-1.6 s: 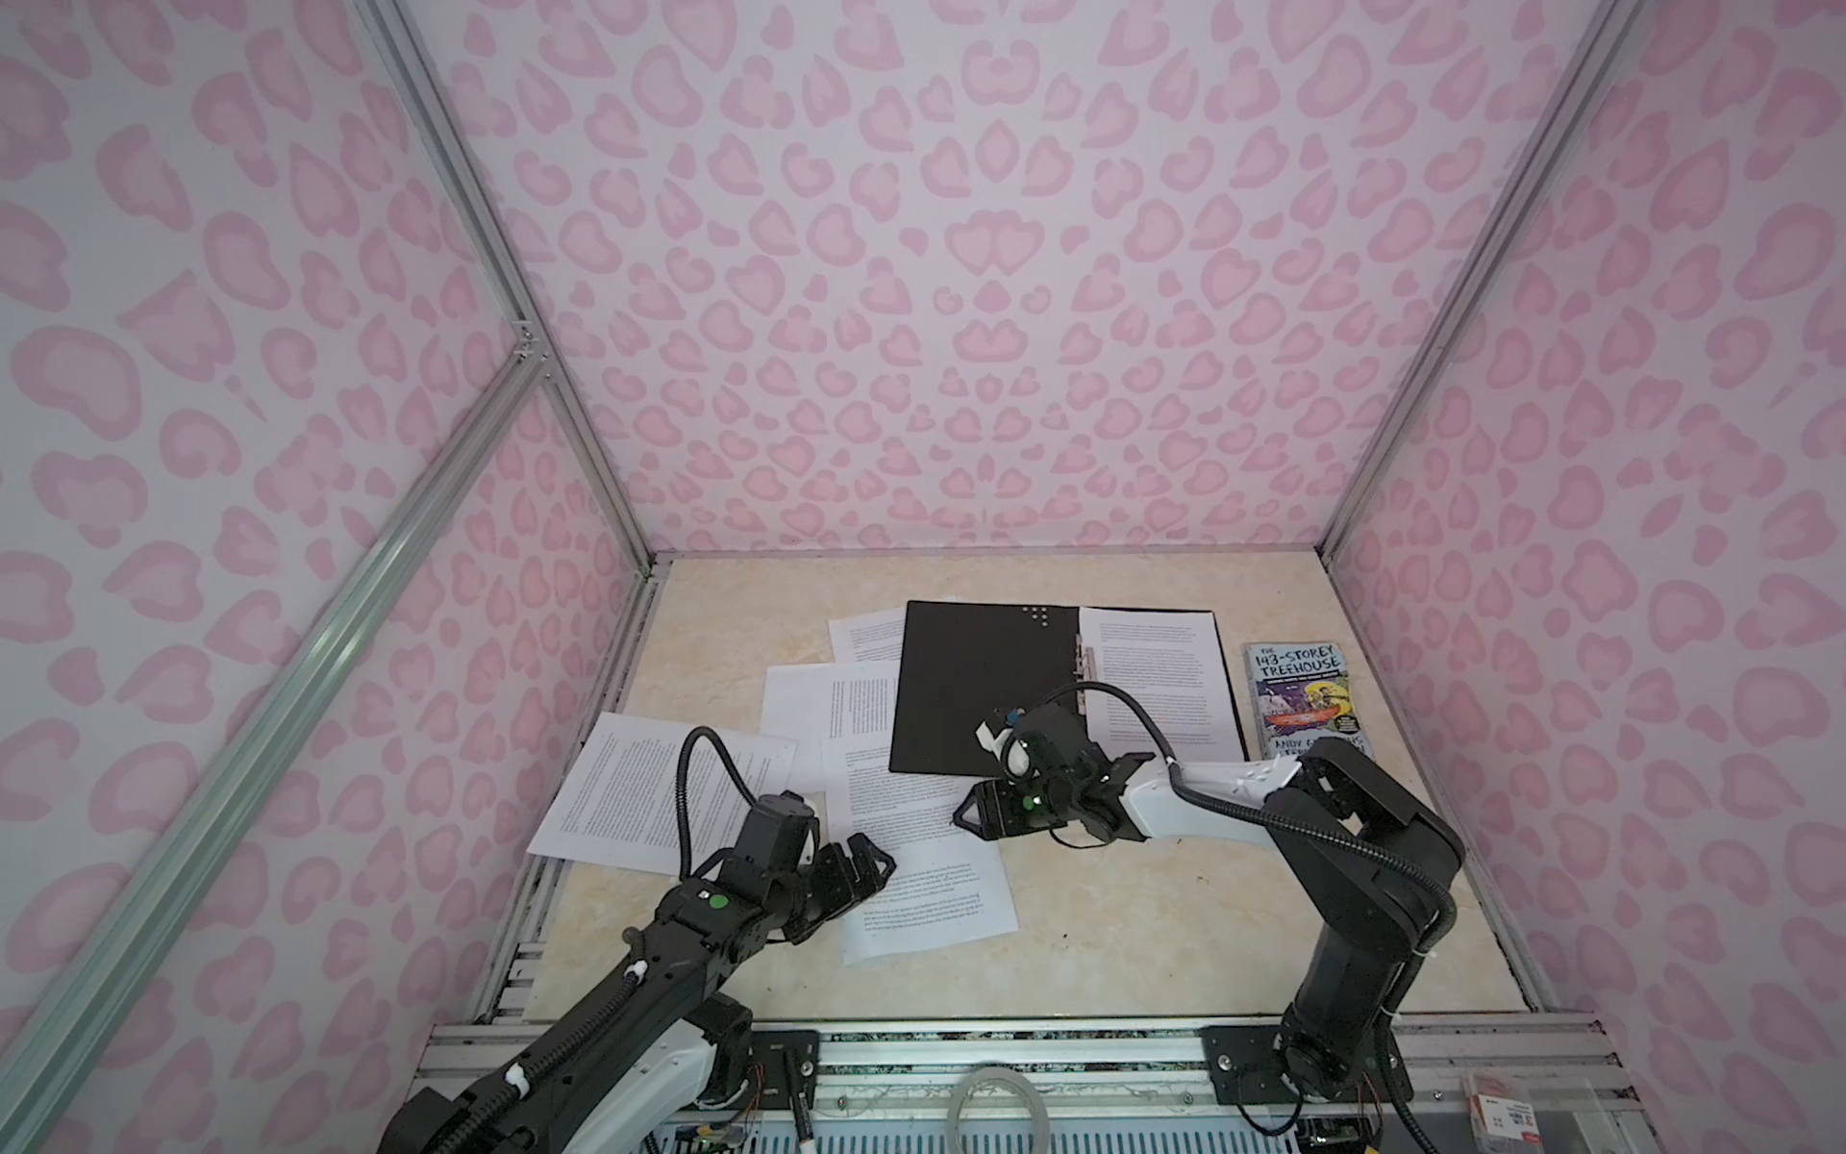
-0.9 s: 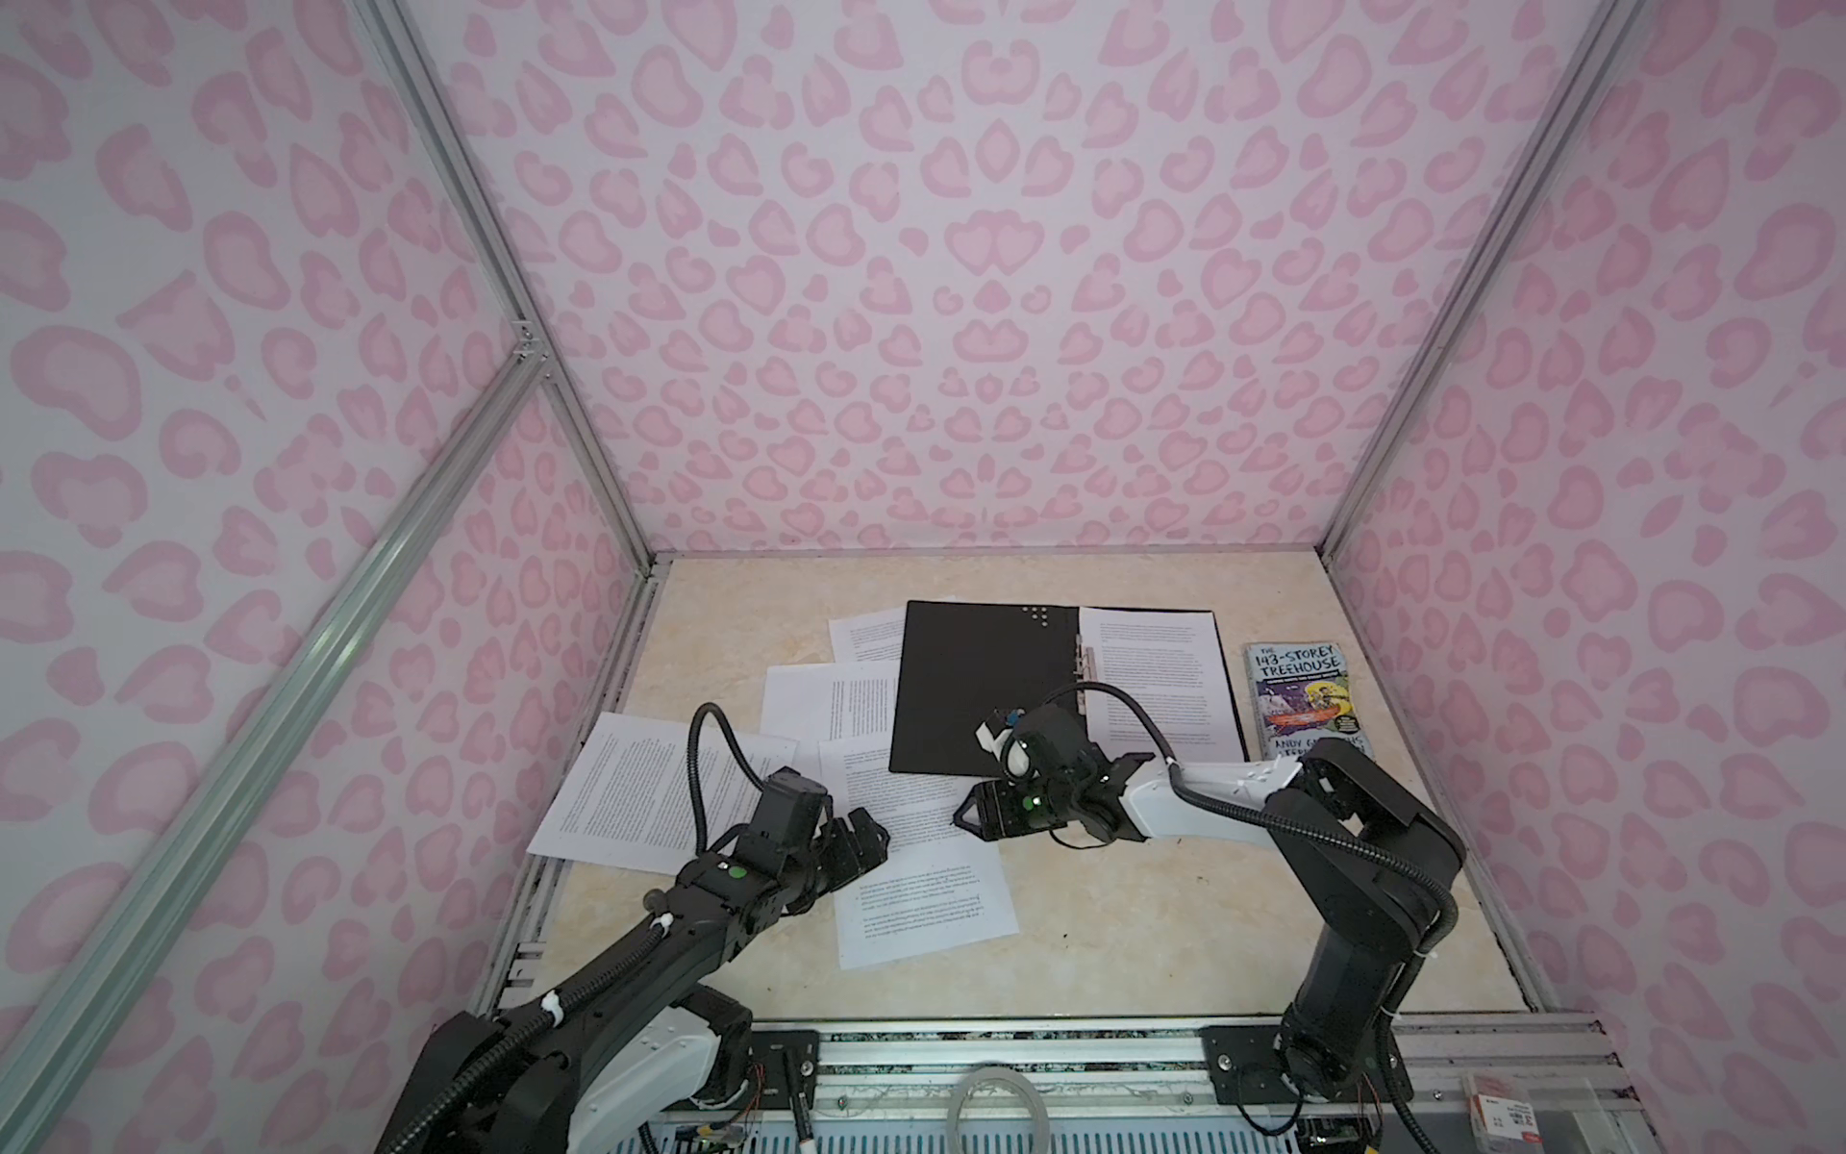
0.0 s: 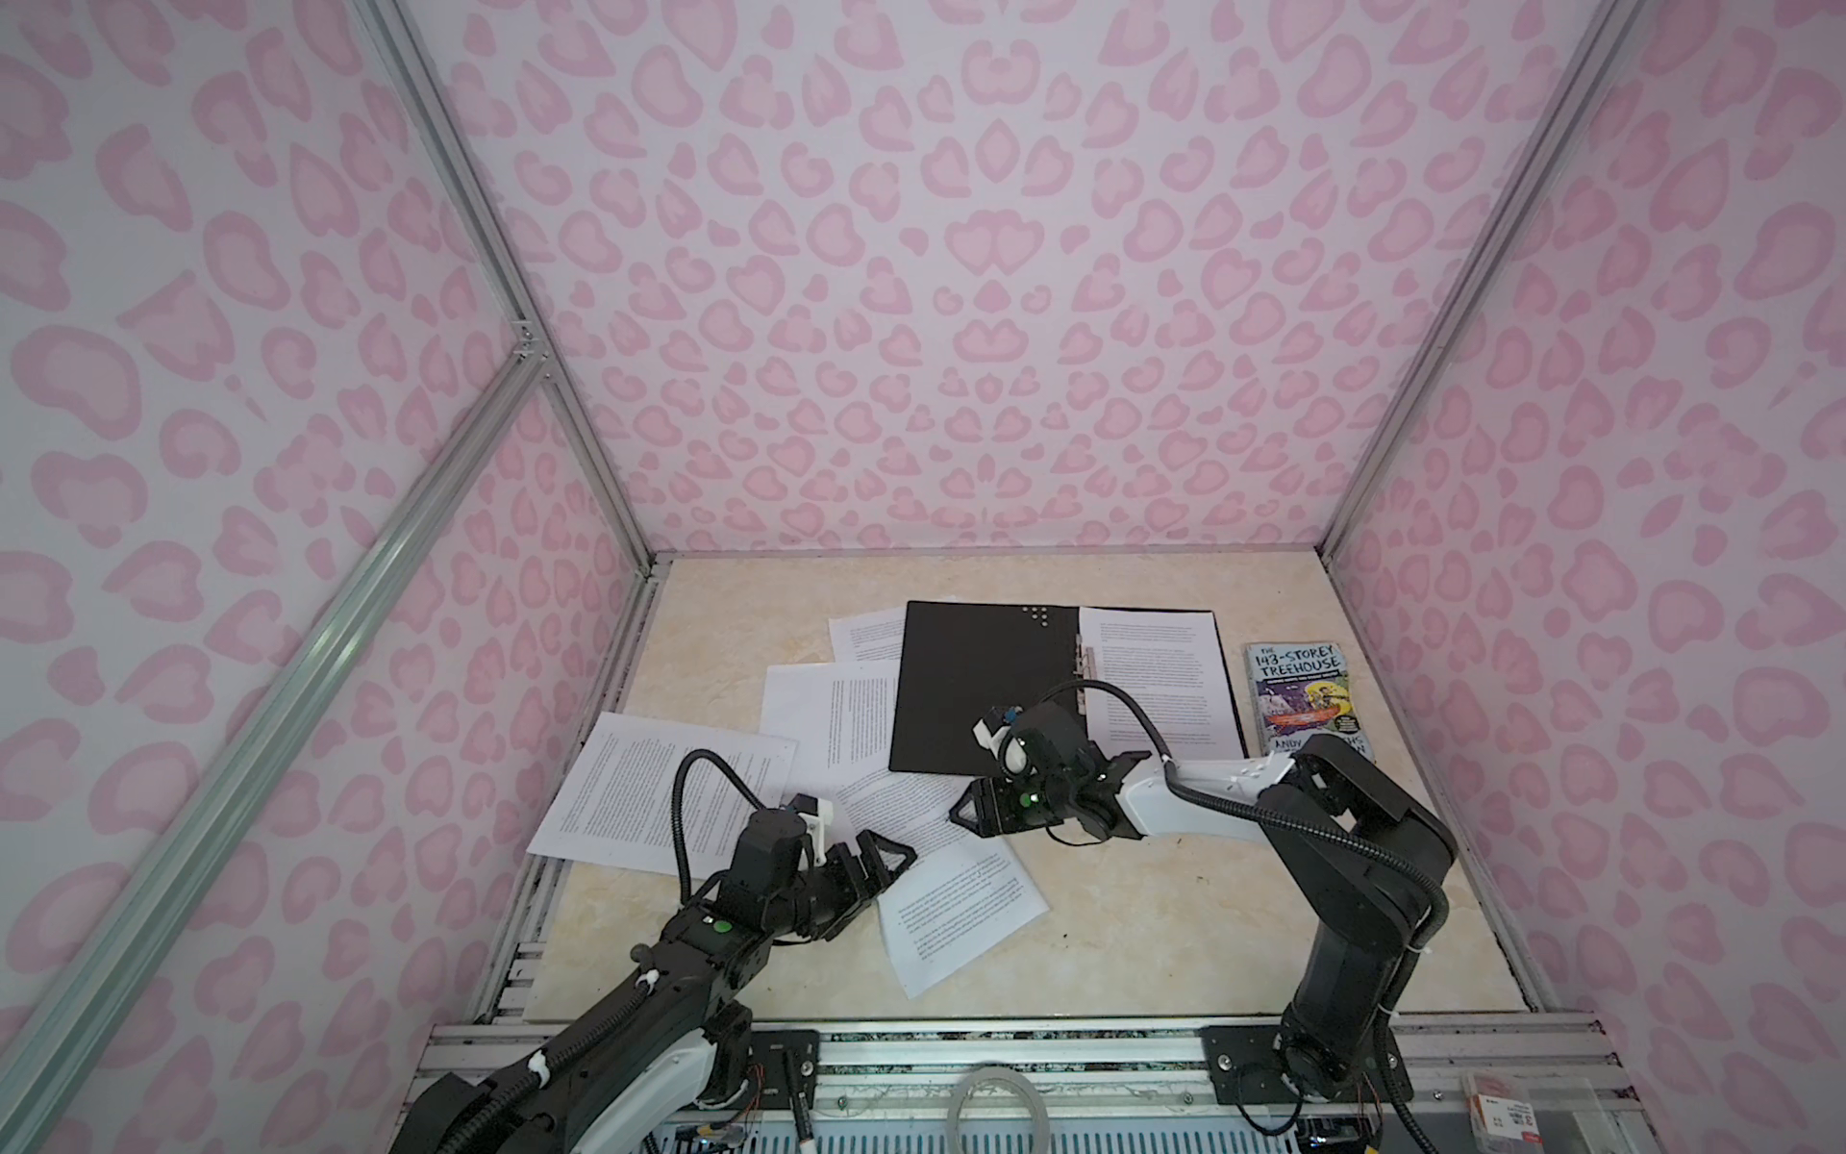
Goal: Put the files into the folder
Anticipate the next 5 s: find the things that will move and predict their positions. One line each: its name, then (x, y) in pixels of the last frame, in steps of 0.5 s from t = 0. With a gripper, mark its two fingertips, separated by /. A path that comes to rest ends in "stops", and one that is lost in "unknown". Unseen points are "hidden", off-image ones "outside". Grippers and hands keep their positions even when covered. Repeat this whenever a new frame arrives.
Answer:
robot's left gripper: (872, 895)/(913, 857) (862, 882)/(906, 844) (849, 875)/(898, 839) (825, 874)/(881, 841) (806, 851)/(862, 815) (801, 821)/(855, 787) (825, 787)/(871, 757) (838, 805)/(873, 770) (841, 830)/(873, 794) (837, 841)/(868, 801) (836, 835)/(854, 813)
robot's right gripper: (952, 817)/(984, 812) (952, 825)/(982, 823) (952, 830)/(977, 836) (931, 837)/(956, 841) (941, 838)/(966, 842) stops

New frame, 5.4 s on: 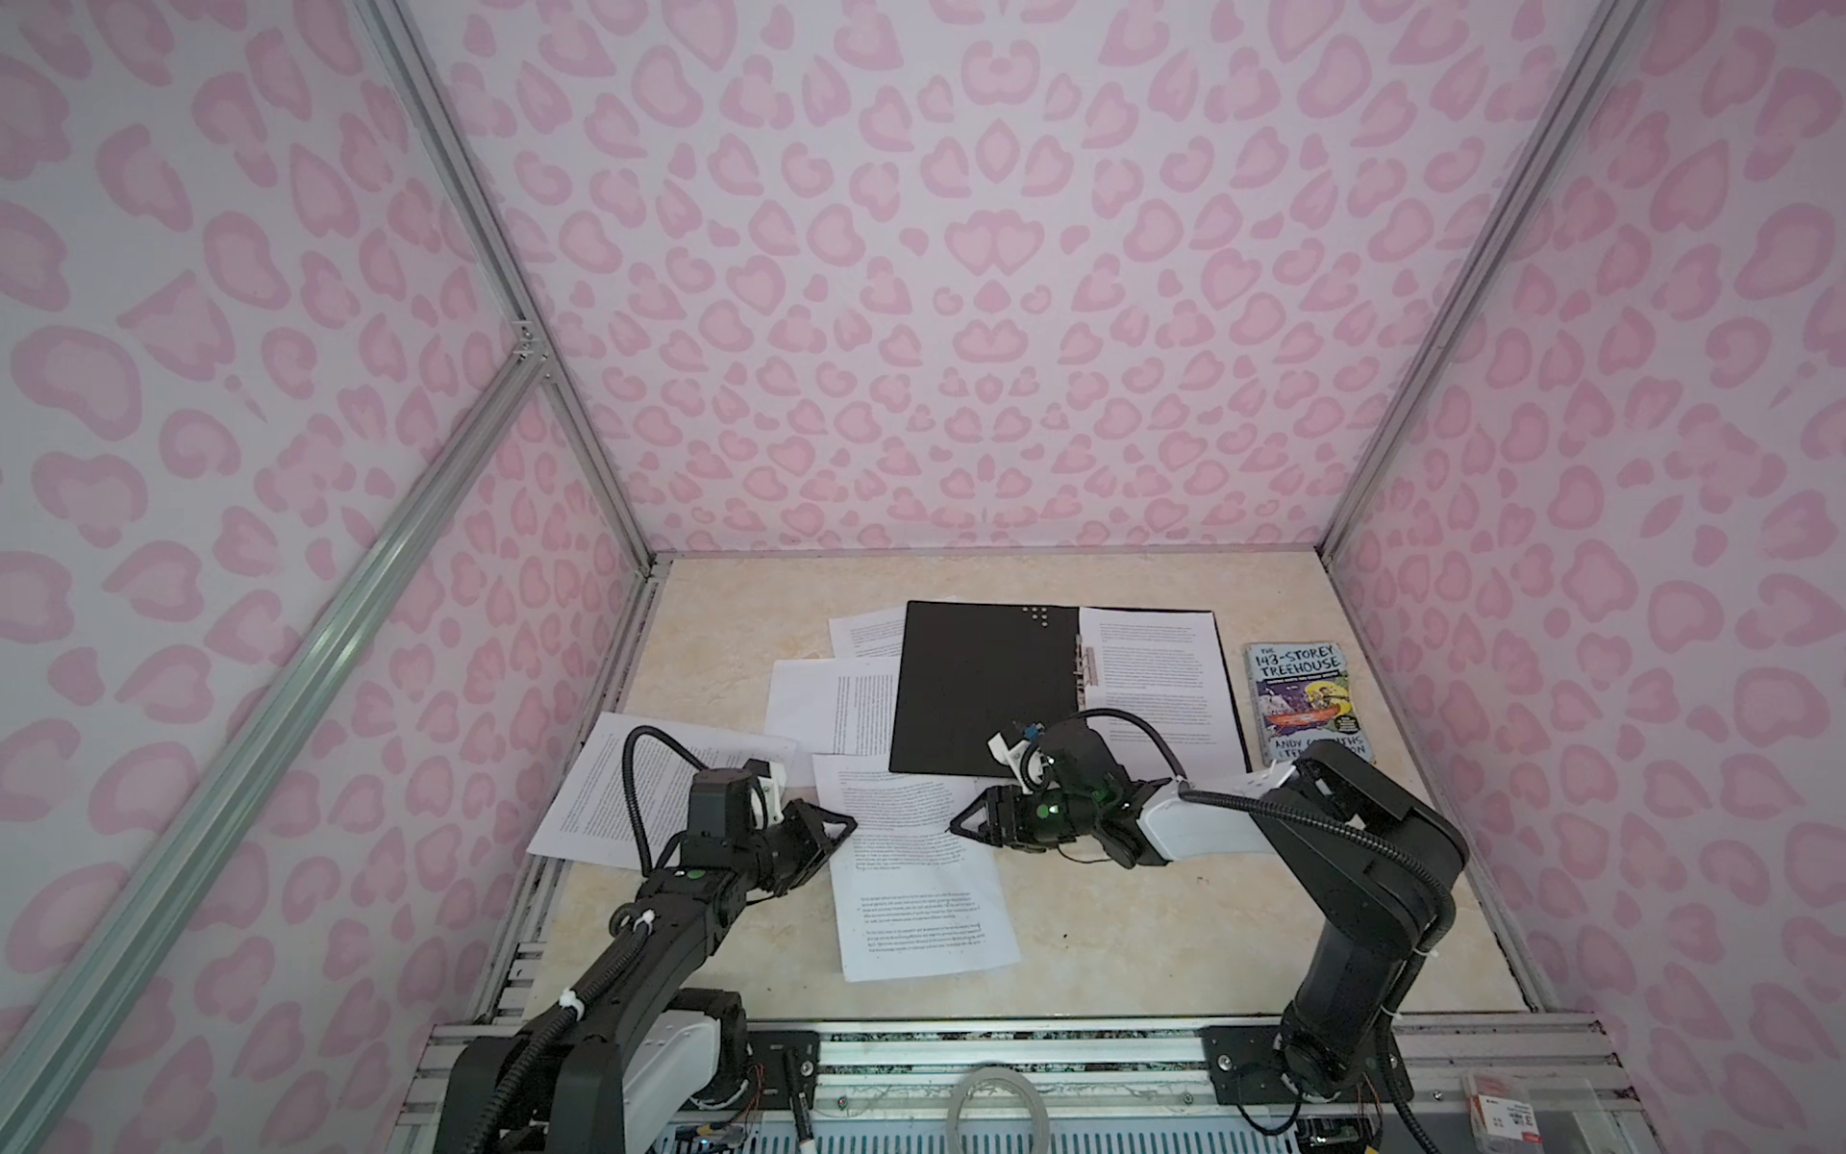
printed paper sheet: (914, 863) (909, 845) (842, 770) (984, 713) (1087, 713) (1042, 706) (1024, 706) (1018, 713) stops
robot's left gripper: (845, 833)/(854, 822) (845, 805)/(846, 804) (824, 744)/(825, 743) (994, 697)/(996, 696) (1046, 658)/(1047, 657) (990, 651)/(991, 650) (981, 663)/(981, 663) (972, 676)/(973, 675) stops
robot's right gripper: (952, 826)/(977, 831) (953, 819)/(980, 823) (989, 781)/(1034, 782) (1084, 743)/(1134, 758) (1168, 725)/(1223, 751) (1148, 711)/(1205, 729) (1099, 704)/(1149, 719) (1067, 699)/(1112, 714) (1055, 695)/(1092, 707) (1051, 694)/(1078, 704) (1035, 707)/(1056, 715)

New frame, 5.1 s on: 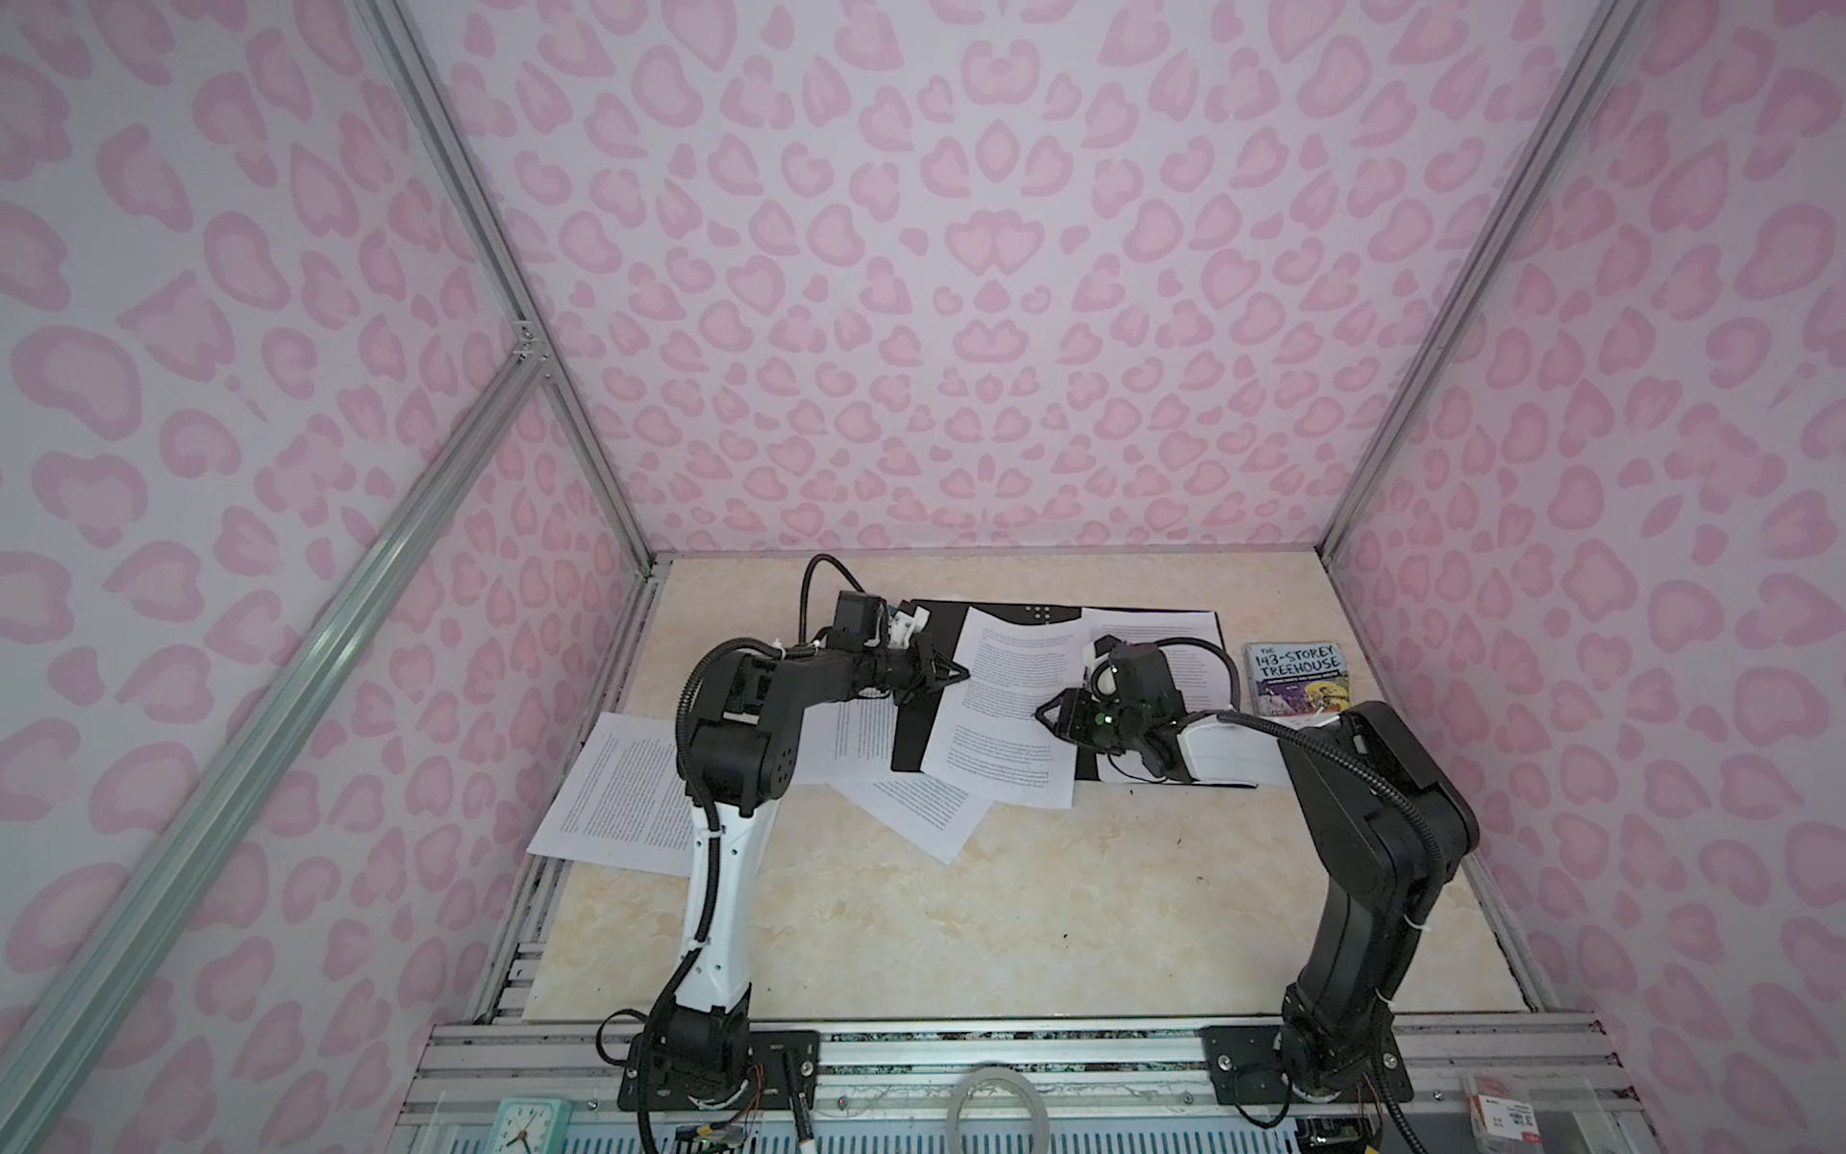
printed paper sheet: (1010, 710) (1016, 690) (1065, 660) (1120, 671) (1154, 678) (1164, 680) stops
robot's left gripper: (967, 675)/(968, 674) (955, 682)/(970, 664) (980, 611)/(1004, 606) (1002, 712)/(1040, 737) (991, 762)/(1036, 800) stops
robot's right gripper: (1038, 711)/(1057, 719) (1049, 690)/(1050, 691) (1098, 644)/(1100, 644) (1148, 650)/(1150, 651) (1186, 649)/(1188, 649) (1193, 648)/(1195, 648) (1203, 659)/(1205, 659) (1195, 668)/(1196, 668) (1192, 673)/(1194, 673) (1189, 674)/(1197, 676) (1199, 674)/(1240, 684)

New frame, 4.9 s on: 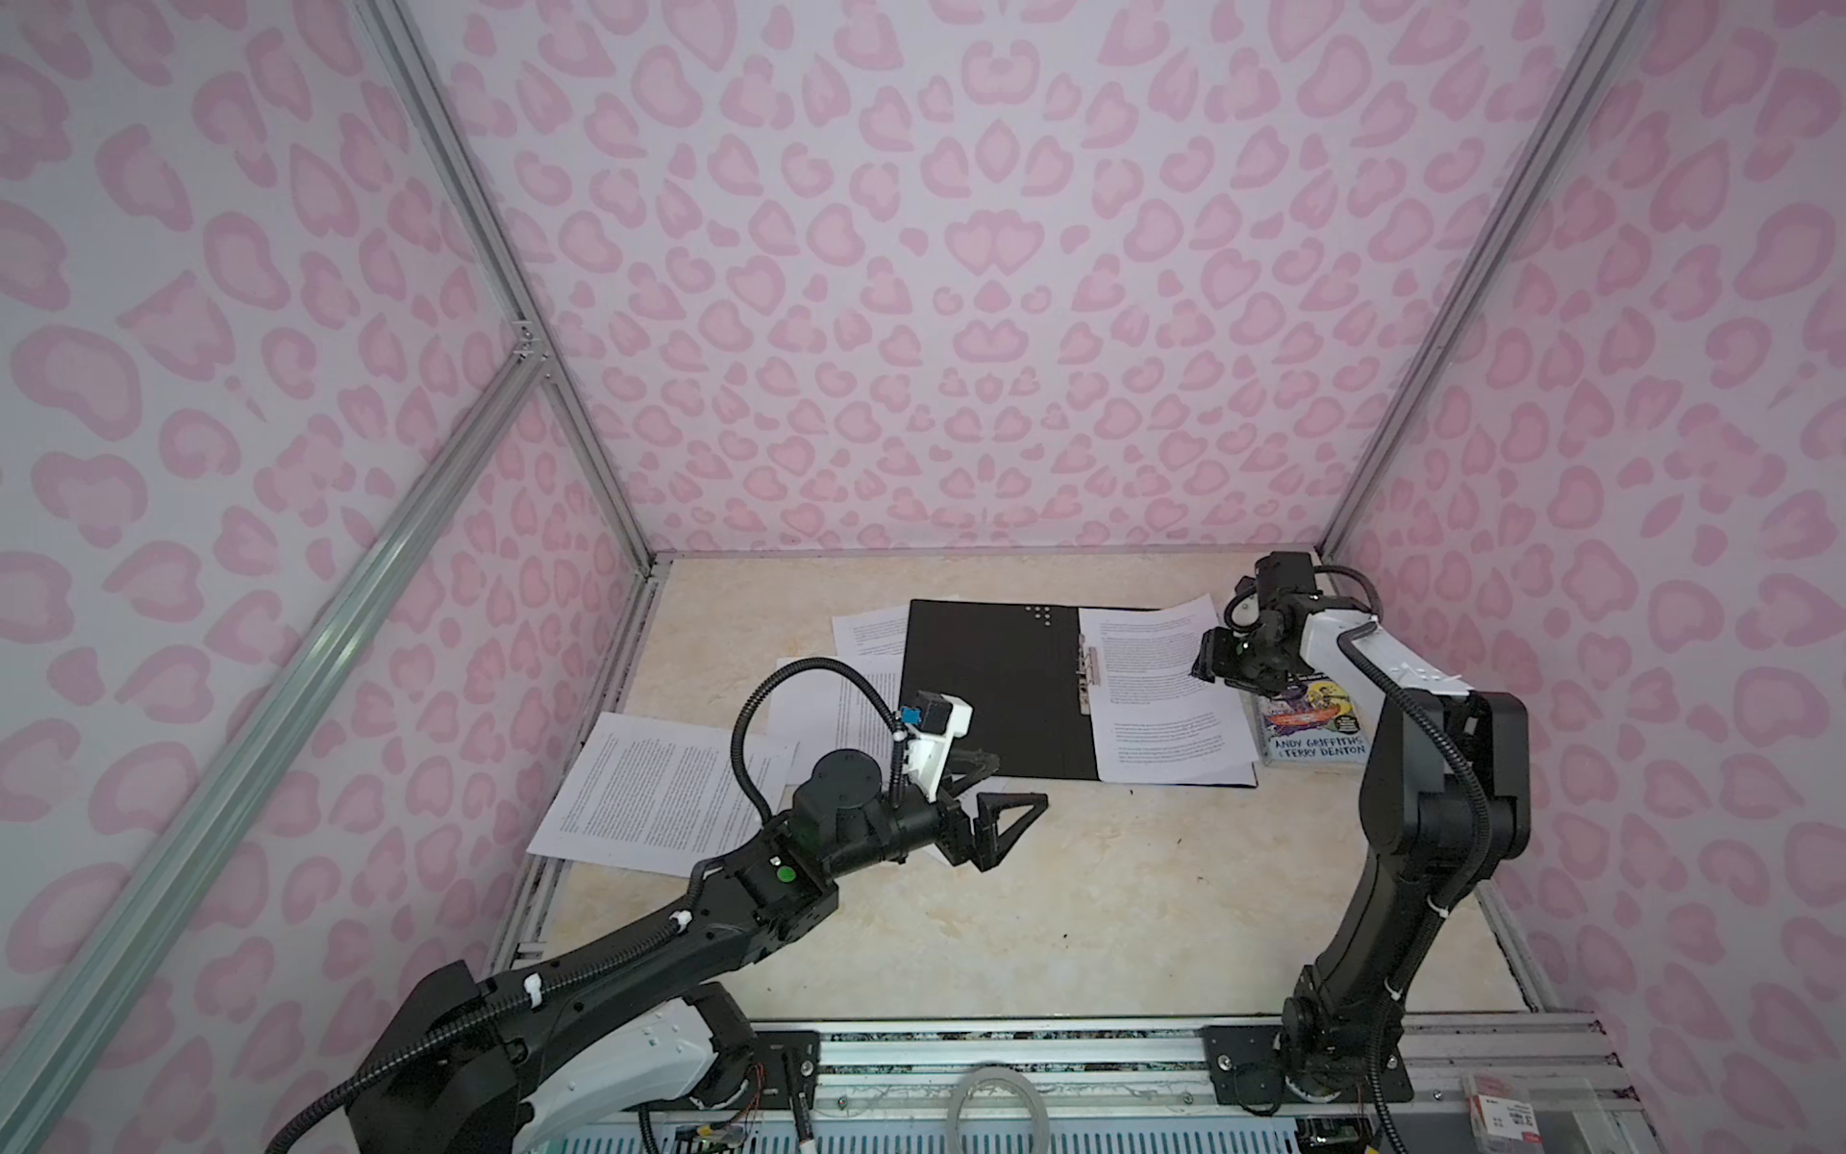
robot's left gripper: (1000, 761)/(1046, 801) (1000, 761)/(1046, 801) (1000, 761)/(1046, 801) (1000, 763)/(1046, 802) (1001, 763)/(1048, 801) (1001, 763)/(1048, 801) (1001, 763)/(1048, 802) (1001, 763)/(1048, 802) (1002, 763)/(1048, 801) (995, 759)/(1045, 794) (842, 731)/(907, 717)
robot's right gripper: (1194, 671)/(1231, 681) (1204, 702)/(1251, 715) (1201, 726)/(1248, 744) (1203, 726)/(1248, 745) (1203, 728)/(1248, 748) (1204, 729)/(1246, 750) (1202, 732)/(1245, 753) (1202, 731)/(1245, 752) (1194, 729)/(1236, 749) (1199, 726)/(1245, 747) (1124, 696)/(1178, 704)

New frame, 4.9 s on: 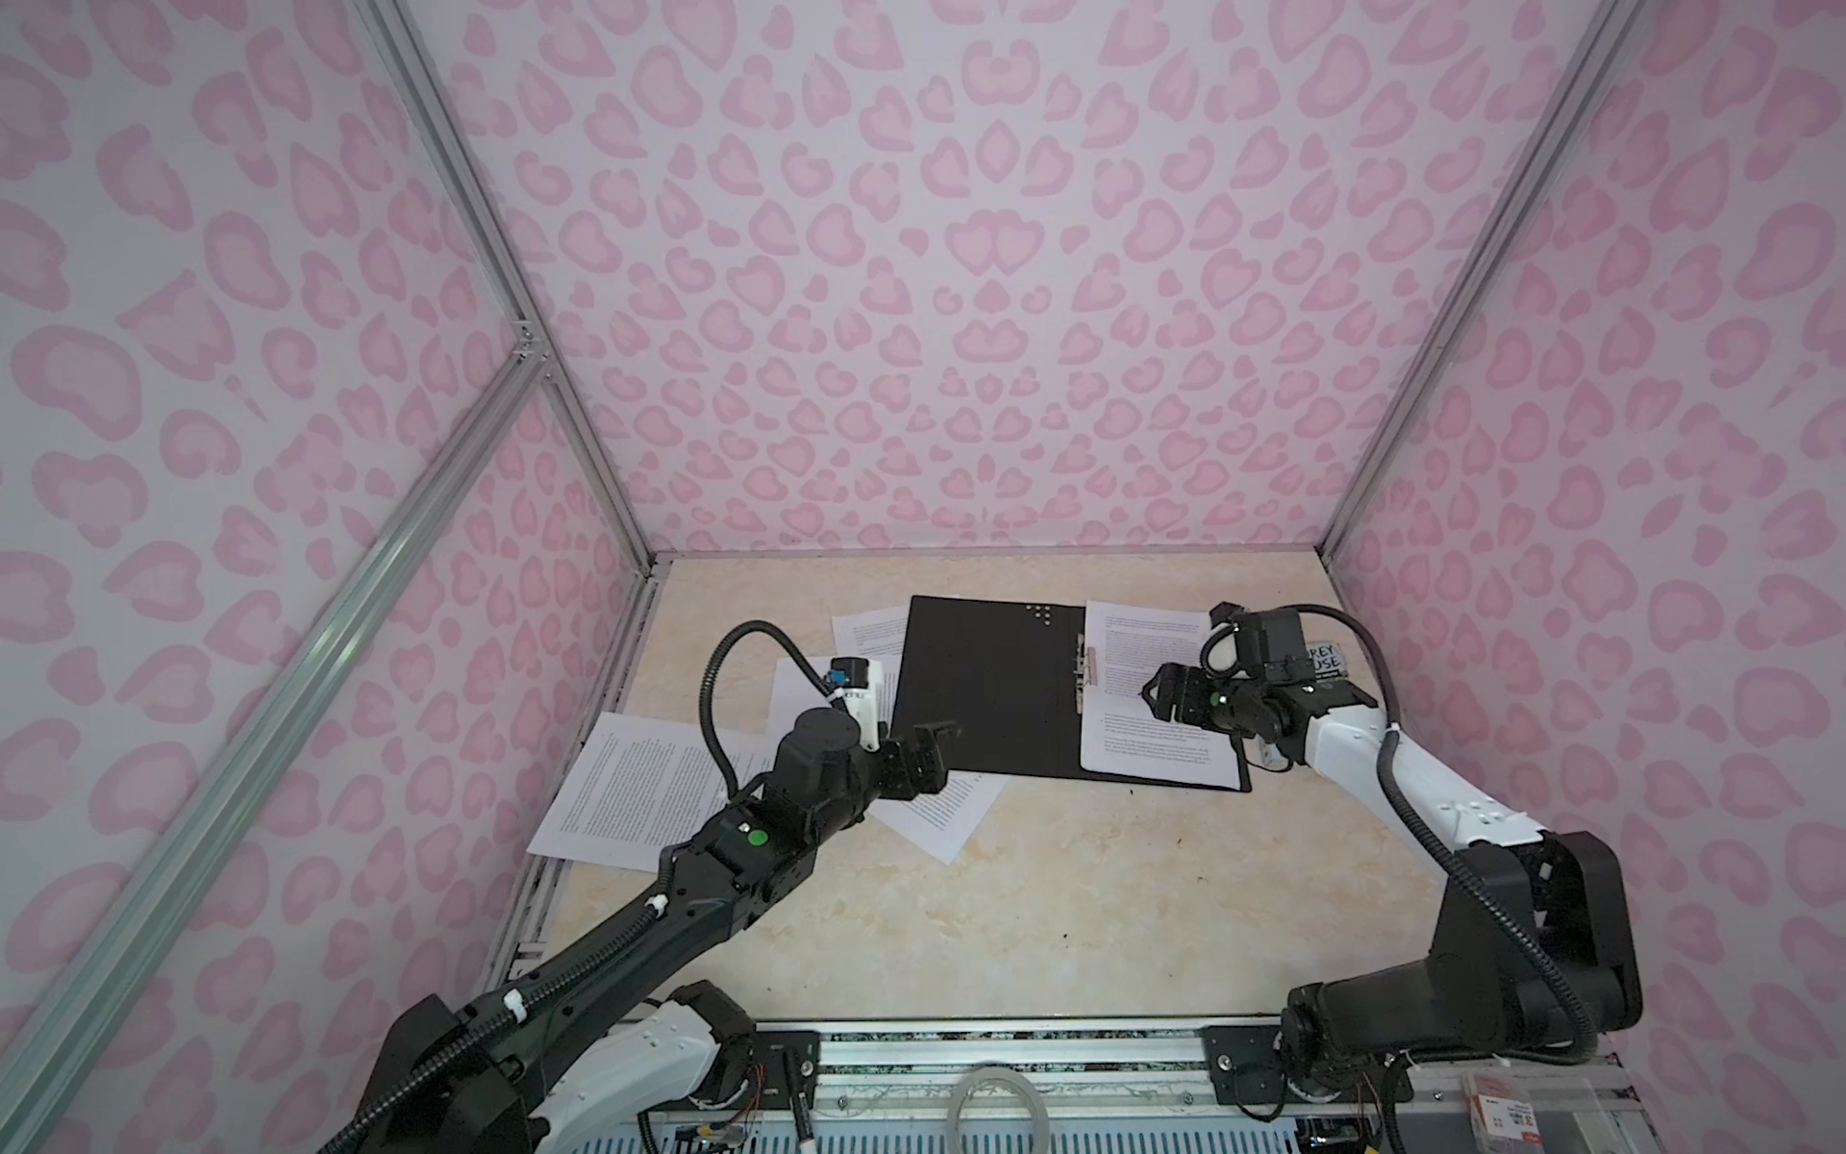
printed paper sheet: (675, 799) (675, 799) (675, 799) (678, 797) (707, 790) (782, 805) (797, 820) stops
robot's left gripper: (890, 725)/(955, 727) (724, 768)/(778, 720) (648, 775)/(689, 715) (633, 762)/(670, 702) (681, 746)/(718, 690) (784, 760)/(832, 715) (748, 774)/(800, 728) (760, 796)/(812, 753) (766, 783)/(818, 742) stops
robot's right gripper: (1145, 692)/(1199, 704) (1051, 756)/(1101, 750) (1020, 773)/(1069, 761) (1007, 775)/(1061, 762) (1005, 772)/(1058, 759) (1009, 769)/(1062, 756) (959, 783)/(1009, 765) (888, 801)/(933, 782) (864, 817)/(907, 800) (844, 800)/(886, 788) (839, 778)/(868, 772)

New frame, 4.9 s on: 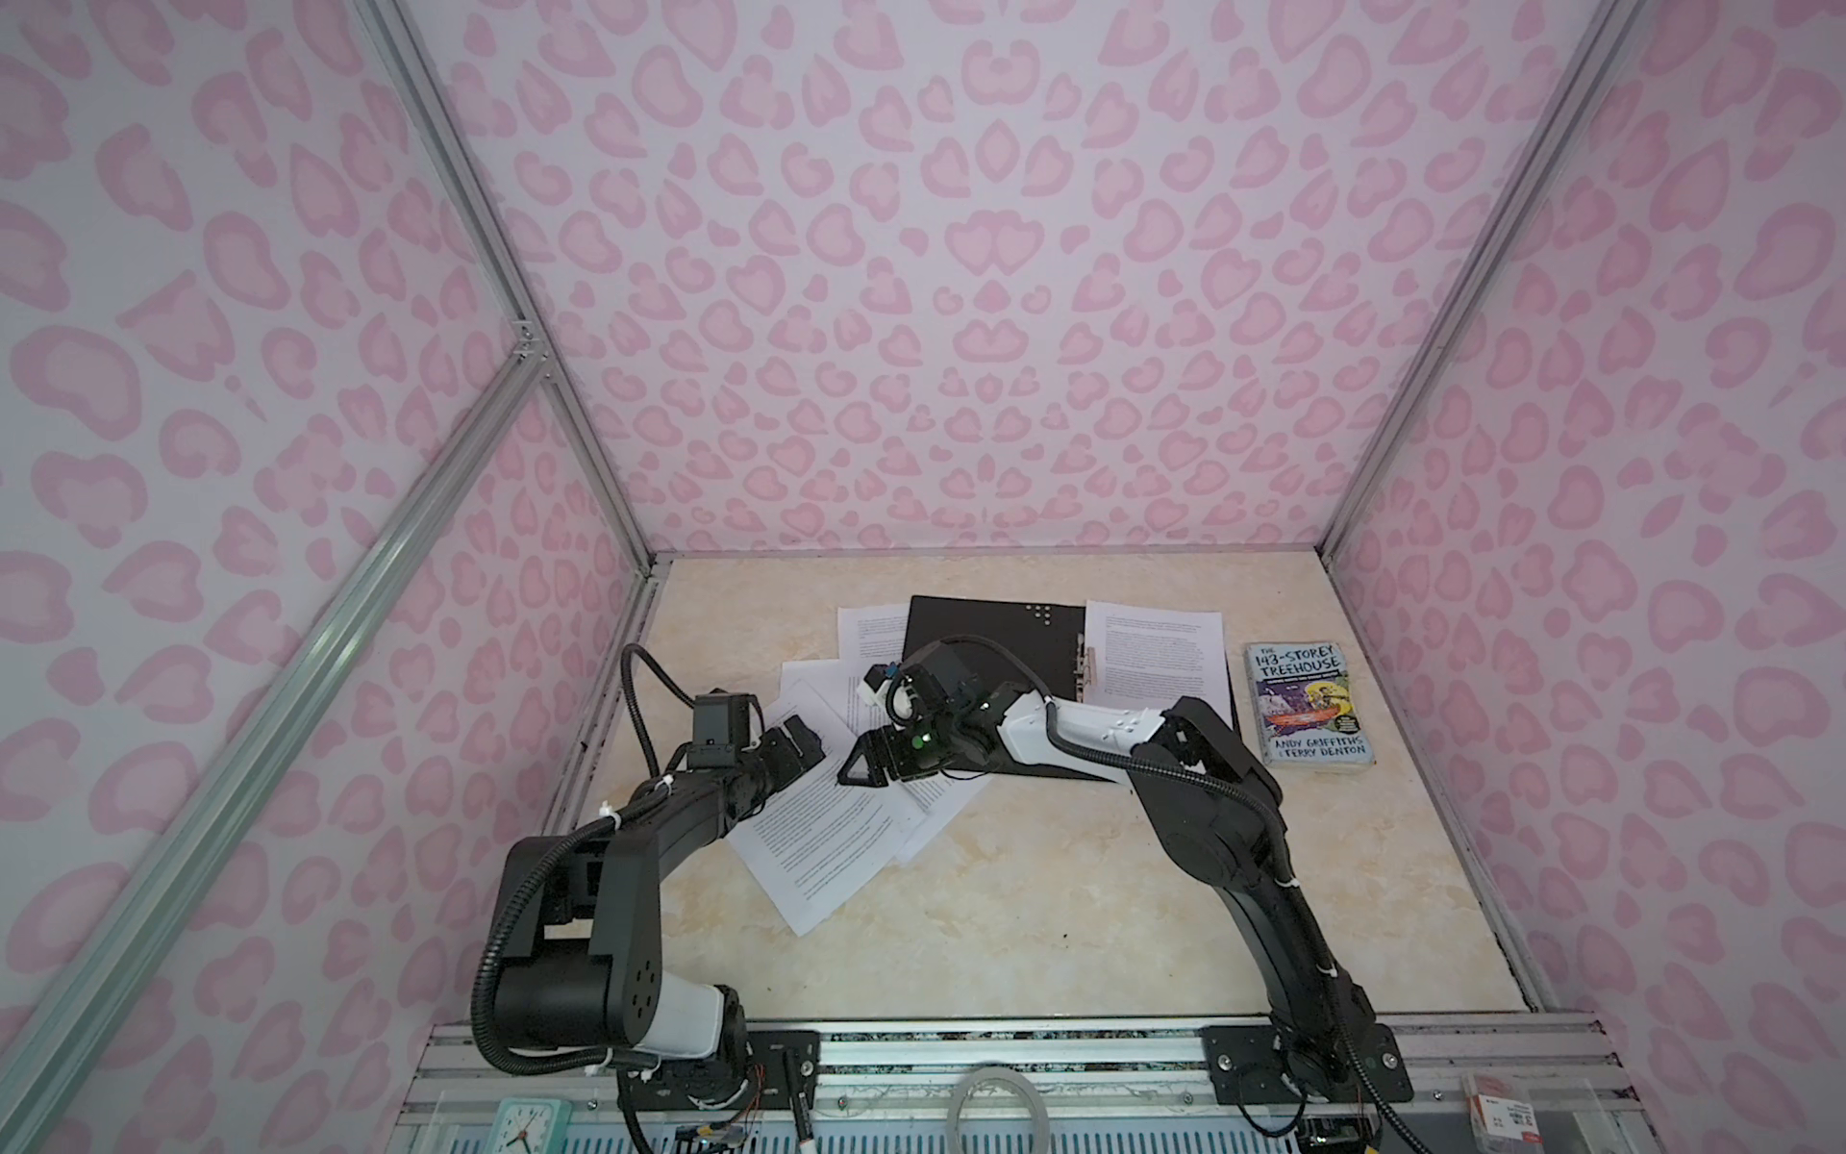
printed paper sheet: (811, 816) (811, 816) (815, 816) (839, 771) (992, 696) (1120, 677) (1159, 689) stops
robot's left gripper: (767, 784)/(820, 743) (769, 781)/(821, 740) (769, 781)/(821, 740) (793, 769)/(841, 732) (823, 718)/(868, 729) (890, 728)/(927, 752) stops
robot's right gripper: (839, 778)/(872, 772) (851, 781)/(864, 779) (848, 782)/(852, 781) (854, 748)/(855, 748) (1017, 681)/(1018, 681) (1193, 689)/(1195, 690) (1200, 687)/(1202, 687) (1190, 680)/(1193, 681) (1185, 684)/(1187, 685) (1177, 687)/(1196, 696) (1175, 677)/(1211, 693)

